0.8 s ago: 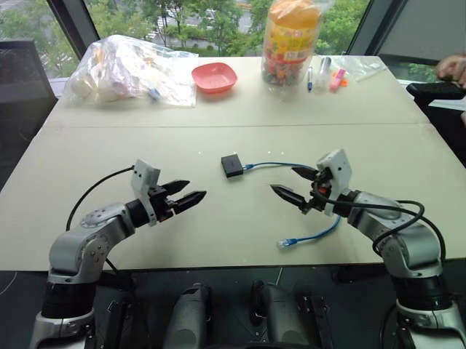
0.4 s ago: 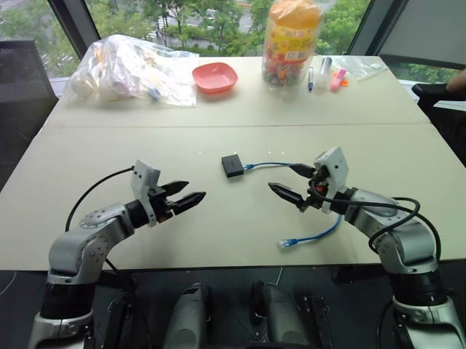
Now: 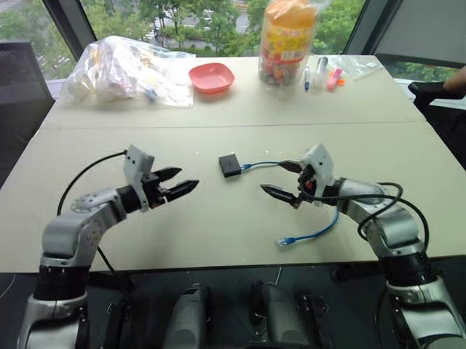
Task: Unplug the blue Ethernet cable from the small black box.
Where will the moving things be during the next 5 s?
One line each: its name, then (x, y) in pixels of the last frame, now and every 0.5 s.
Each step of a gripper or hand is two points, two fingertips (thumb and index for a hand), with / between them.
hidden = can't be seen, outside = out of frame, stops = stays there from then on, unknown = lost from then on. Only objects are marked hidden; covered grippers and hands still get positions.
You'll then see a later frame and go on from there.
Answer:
small black box: (232, 166) (228, 166) (225, 165) (228, 152) (233, 124) (227, 124) (227, 127) (227, 125) (225, 123) (226, 118) (230, 120)
blue Ethernet cable: (306, 201) (306, 201) (301, 202) (300, 197) (302, 186) (298, 184) (298, 185) (299, 185) (295, 183) (294, 177) (301, 179)
left gripper: (182, 169)/(199, 181) (170, 172)/(188, 184) (165, 172)/(184, 184) (176, 154)/(191, 163) (200, 122)/(210, 127) (222, 113)/(229, 119) (227, 113)/(233, 118) (226, 113)/(233, 117) (224, 111)/(230, 115) (221, 106)/(225, 108) (225, 106)/(230, 109)
right gripper: (277, 164)/(260, 185) (260, 157)/(248, 179) (244, 159)/(237, 174) (243, 155)/(241, 159) (249, 126)/(248, 130) (243, 124)/(242, 129) (242, 127)/(242, 132) (242, 125)/(242, 130) (250, 136)/(244, 146) (256, 143)/(247, 150) (252, 134)/(245, 139)

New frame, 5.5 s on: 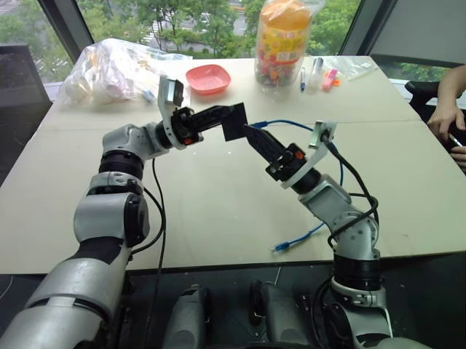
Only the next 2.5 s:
small black box: (234, 122) (234, 120) (207, 121) (229, 128) (240, 136) (238, 147)
blue Ethernet cable: (308, 182) (319, 180) (331, 180) (341, 186) (345, 188) (345, 188)
left gripper: (229, 107)/(234, 109) (229, 105)/(234, 107) (200, 106)/(205, 108) (225, 115)/(231, 120) (239, 125)/(245, 131) (233, 127)/(246, 141)
right gripper: (248, 125)/(244, 127) (252, 121)/(249, 123) (288, 112)/(285, 114) (309, 131)/(306, 134) (296, 147)/(283, 156) (292, 148)/(270, 162)
human hand on the left: (463, 129)/(446, 142) (465, 132)/(447, 144) (462, 138)/(441, 143) (460, 138)/(437, 138) (457, 138)/(437, 138) (452, 137)/(437, 138)
human hand on the right: (452, 149)/(450, 155) (450, 152)/(451, 157) (452, 153)/(454, 159) (457, 148)/(454, 157) (461, 147)/(455, 158) (463, 147)/(455, 157)

